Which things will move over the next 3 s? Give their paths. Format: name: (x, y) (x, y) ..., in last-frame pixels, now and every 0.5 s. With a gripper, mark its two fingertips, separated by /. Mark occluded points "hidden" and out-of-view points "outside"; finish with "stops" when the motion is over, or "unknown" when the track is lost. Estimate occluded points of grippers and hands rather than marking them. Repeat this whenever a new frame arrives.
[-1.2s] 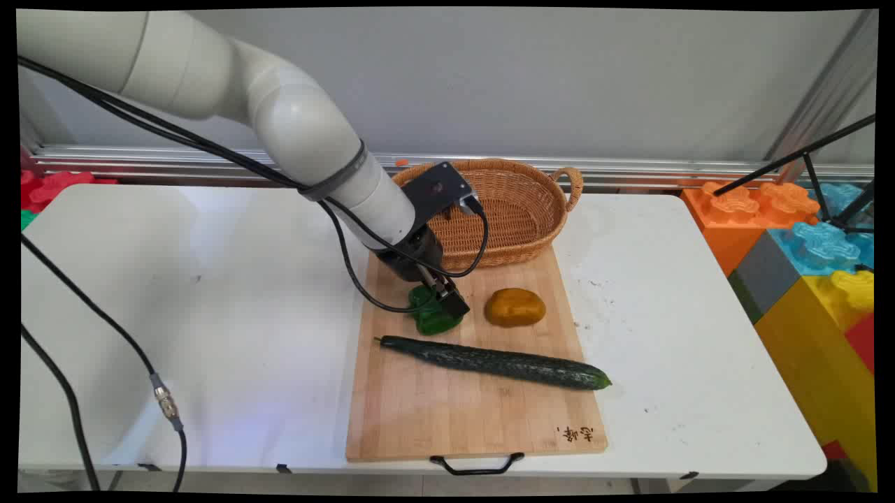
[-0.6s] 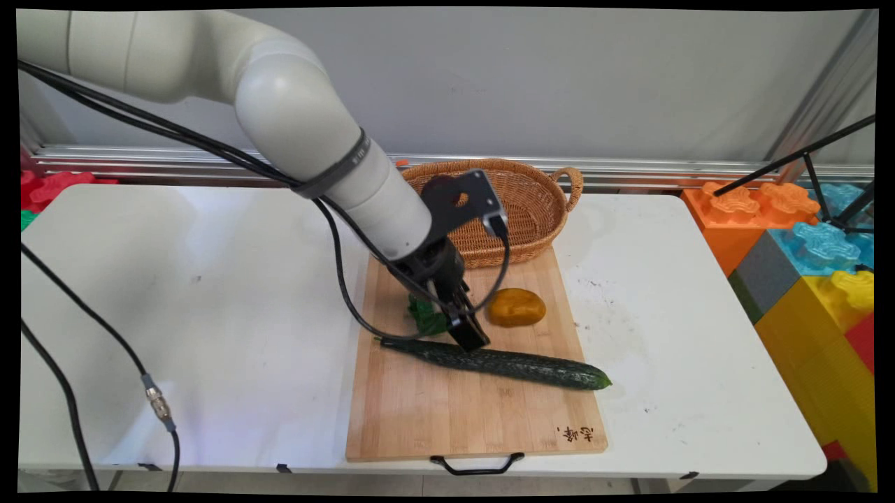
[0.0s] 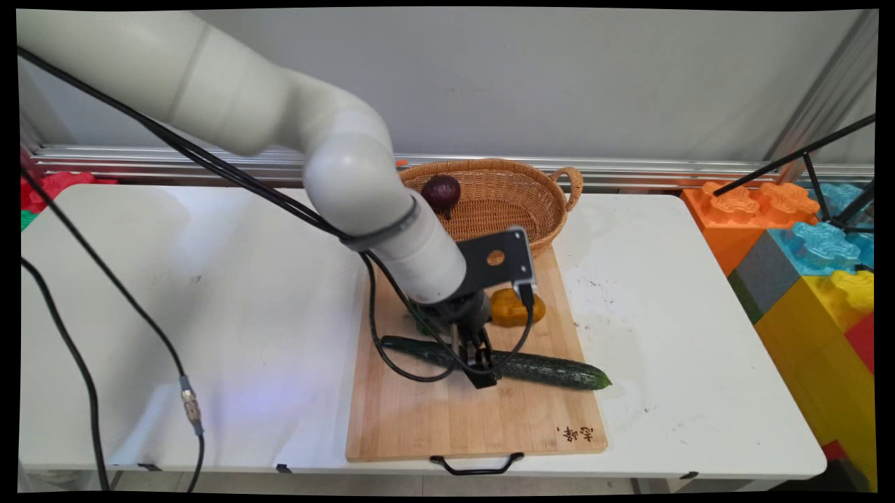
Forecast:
dark green cucumber: (495, 363) (495, 360) (491, 358) (486, 308) (479, 210) (479, 171) (482, 181)
black robot gripper: (482, 387)/(484, 355) (481, 379)/(484, 351) (470, 376)/(475, 350) (460, 323)/(466, 299) (462, 226)/(465, 204) (467, 187)/(467, 166) (471, 195)/(469, 175)

